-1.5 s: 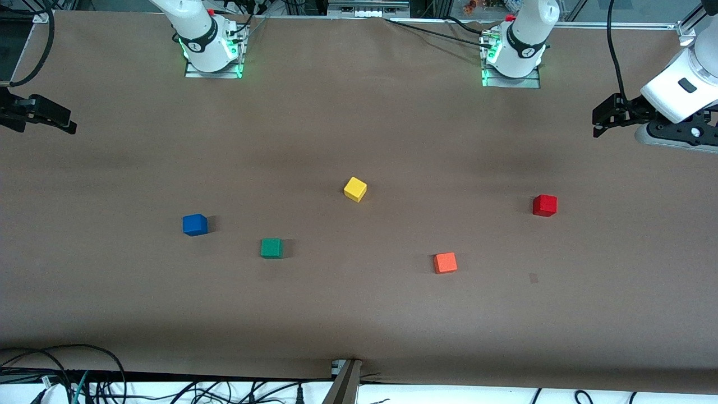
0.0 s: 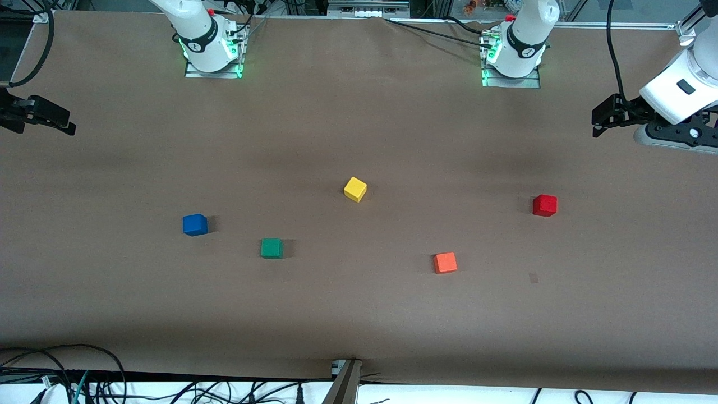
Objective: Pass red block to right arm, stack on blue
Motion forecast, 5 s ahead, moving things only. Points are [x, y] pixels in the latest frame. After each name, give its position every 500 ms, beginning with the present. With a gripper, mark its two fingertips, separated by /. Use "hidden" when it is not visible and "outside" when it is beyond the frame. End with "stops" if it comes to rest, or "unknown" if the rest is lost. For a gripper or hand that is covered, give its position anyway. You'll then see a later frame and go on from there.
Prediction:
robot's left gripper: [595, 133]/[644, 140] [592, 135]/[639, 143] [584, 136]/[629, 143] [568, 146]/[609, 153] [561, 177]/[598, 183] [542, 188]/[574, 193] [534, 192]/[565, 198] [536, 199]/[567, 204] [533, 201]/[563, 206] [529, 203]/[555, 208] [525, 205]/[542, 209]
robot's right gripper: [25, 129]/[72, 131] [23, 129]/[70, 131] [24, 129]/[71, 131] [23, 129]/[70, 131] [20, 129]/[67, 131] [20, 129]/[67, 132] [21, 129]/[67, 132] [21, 129]/[68, 132] [21, 129]/[68, 132] [26, 131]/[73, 133] [39, 139]/[84, 141]

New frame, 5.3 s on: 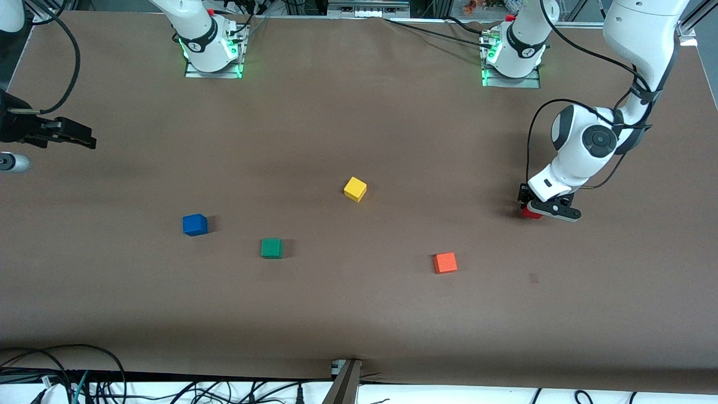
red block: [533, 209] [541, 213] [543, 218] [506, 218] [467, 218] [411, 212] [368, 198] [357, 193] [349, 191] [345, 194] [339, 198]
robot's left gripper: [522, 206]/[540, 210] [531, 207]/[549, 213] [530, 210]/[544, 221] [503, 215]/[513, 232] [458, 209]/[465, 230] [401, 204]/[405, 226] [358, 192]/[362, 213] [349, 188]/[353, 209] [341, 186]/[345, 207] [335, 190]/[340, 211] [335, 186]/[343, 218]
robot's right gripper: [49, 144]/[94, 145] [108, 156]/[146, 151] [170, 166]/[199, 160] [225, 179]/[243, 173] [269, 192]/[275, 185] [309, 202]/[308, 197] [339, 203]/[338, 199] [346, 203]/[345, 198] stops

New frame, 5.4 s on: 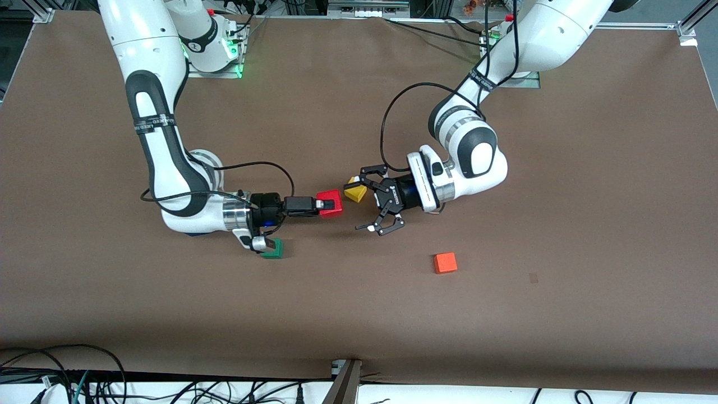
red block: [329, 203] [288, 209] [243, 215] [201, 219] [186, 216] stops
robot's left gripper: [345, 191]/[356, 228] [376, 190]/[384, 231] [420, 185]/[422, 225] [449, 175]/[451, 212] [479, 165]/[486, 196] [511, 164]/[532, 185] [543, 152]/[579, 164] [609, 157]/[653, 163] [607, 134]/[651, 137] [617, 147]/[662, 149] [615, 147]/[660, 149]
robot's right gripper: [336, 207]/[336, 203] [288, 216]/[294, 209] [241, 226]/[255, 218] [193, 222]/[210, 214] [175, 217]/[193, 210] [176, 216]/[193, 212] [179, 217]/[197, 214] [179, 218]/[197, 215] [179, 219]/[197, 216] stops

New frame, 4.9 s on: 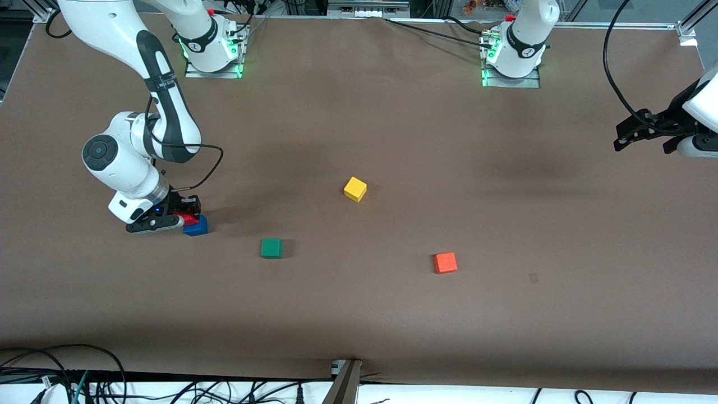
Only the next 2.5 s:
robot's right gripper: [178, 220]/[196, 217] [163, 223]/[194, 218] [157, 218]/[189, 211] [121, 192]/[157, 184] [93, 165]/[134, 160] [54, 125]/[99, 121]

